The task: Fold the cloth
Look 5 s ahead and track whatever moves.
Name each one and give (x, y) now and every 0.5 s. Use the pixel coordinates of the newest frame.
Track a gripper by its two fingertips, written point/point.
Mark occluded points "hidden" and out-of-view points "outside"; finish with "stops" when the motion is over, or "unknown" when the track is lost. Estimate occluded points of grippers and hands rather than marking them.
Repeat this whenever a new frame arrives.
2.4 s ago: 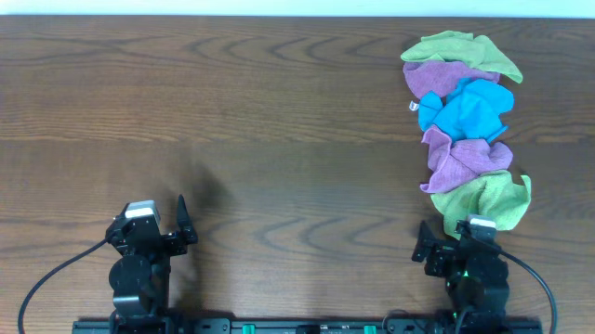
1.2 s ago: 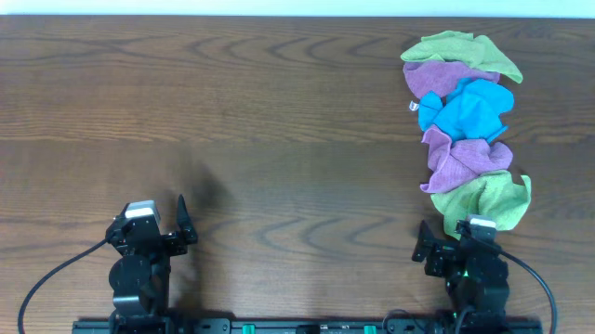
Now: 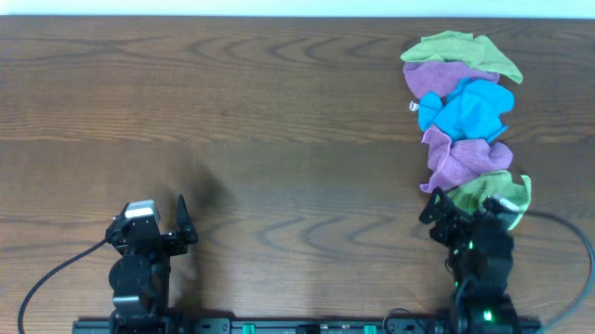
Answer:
green cloth with white tag: (482, 204) (482, 204) (480, 205) (449, 197) (357, 162) (267, 178) (311, 165) (311, 165) (312, 165) (312, 165) (299, 151)
robot's right gripper: (437, 189)/(474, 211) (486, 183)/(518, 220) (506, 212)/(506, 212) (461, 171)/(461, 171) (369, 135)/(369, 135) (264, 133)/(264, 133) (355, 107)/(383, 132) (320, 129)/(323, 129) (284, 126)/(284, 126) (284, 142)/(284, 142) (270, 123)/(270, 123)

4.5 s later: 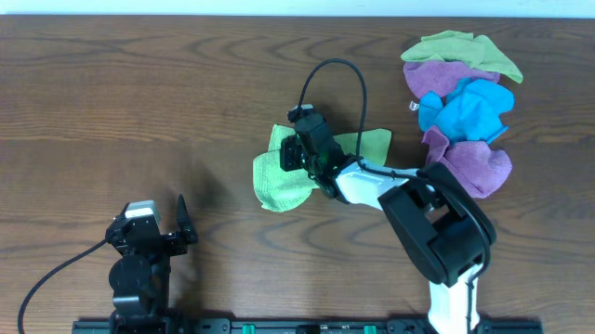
green cloth with white tag: (312, 165) (299, 151) (281, 145) (270, 141) stops
robot's right gripper: (284, 142)/(284, 142) (270, 123)/(270, 123) (237, 120)/(237, 120) (213, 123)/(234, 116) (319, 122)/(319, 122) (345, 145)/(347, 145) (335, 136)/(343, 136) (328, 132)/(328, 132) (313, 129)/(313, 129) (333, 125)/(351, 127) (319, 135)/(319, 135)

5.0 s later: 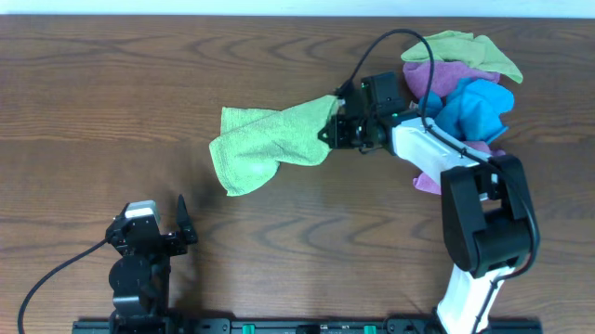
green cloth with white tag: (269, 142) (265, 147) (268, 150) (271, 153) (274, 156) (276, 157) (276, 157) (276, 157) (276, 157) (278, 164) (281, 171)
robot's right gripper: (319, 135)/(319, 135) (310, 134)/(310, 134) (289, 132)/(319, 152) (337, 159)/(337, 159) (332, 167)/(332, 167) (322, 179)/(322, 179) (312, 170)/(312, 170) (325, 183)/(325, 183) (324, 181)/(324, 181) (322, 170)/(322, 170) (324, 210)/(324, 210)

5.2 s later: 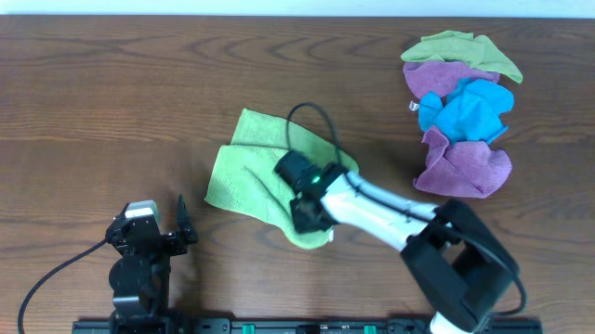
robot's left gripper: (132, 205)/(180, 198) (132, 205)/(180, 198) (132, 205)/(180, 198) (132, 205)/(180, 198) (187, 207)/(216, 201) (217, 214)/(234, 210) (220, 207)/(242, 200) (213, 196)/(252, 196) (226, 191)/(227, 191) (214, 199)/(215, 199) (206, 215)/(207, 215)
robot's right gripper: (312, 228)/(312, 228) (308, 245)/(308, 245) (308, 215)/(336, 211) (337, 207)/(368, 215) (333, 221)/(359, 230) (328, 215)/(352, 221) (338, 198)/(359, 207) (343, 195)/(363, 204) (343, 195)/(363, 205) (345, 206)/(367, 215) (334, 203)/(356, 213)

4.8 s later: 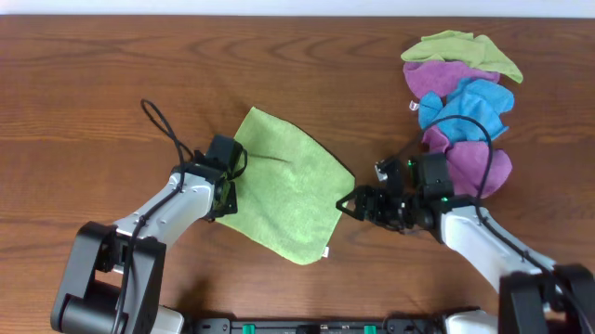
robot's left gripper: (209, 209)/(210, 209) (207, 220)/(207, 220) (207, 231)/(207, 231) (208, 234)/(208, 234) (208, 234)/(208, 234) (208, 234)/(208, 234) (208, 234)/(208, 234) (209, 232)/(210, 232) (230, 196)/(230, 196) (212, 222)/(213, 222) (213, 220)/(214, 220)
robot's right gripper: (337, 205)/(360, 214) (318, 190)/(337, 199) (324, 148)/(344, 155) (336, 141)/(351, 151) (324, 167)/(344, 181) (315, 143)/(328, 156) (322, 114)/(330, 123) (331, 92)/(341, 104) (361, 91)/(361, 91) (336, 139)/(336, 139) (334, 159)/(334, 159)

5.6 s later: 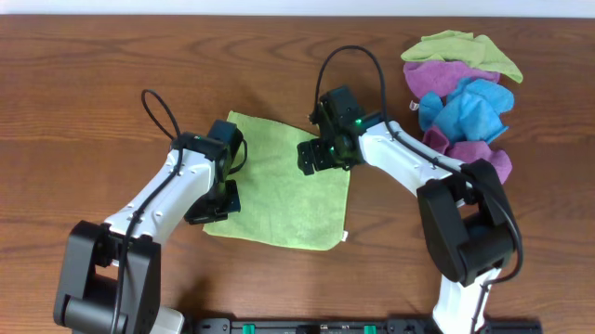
green cloth with white tag: (282, 183) (290, 174) (290, 174) (288, 176) (282, 181) (283, 181) (284, 181) (284, 181) (286, 179) (289, 174) (292, 170)
robot's right gripper: (301, 164)/(335, 157) (309, 143)/(337, 135) (334, 136)/(334, 136) (337, 144)/(337, 144) (324, 168)/(324, 168) (338, 138)/(338, 138) (333, 124)/(333, 124) (334, 136)/(334, 136) (335, 135)/(335, 135) (342, 120)/(342, 120) (347, 111)/(347, 111)

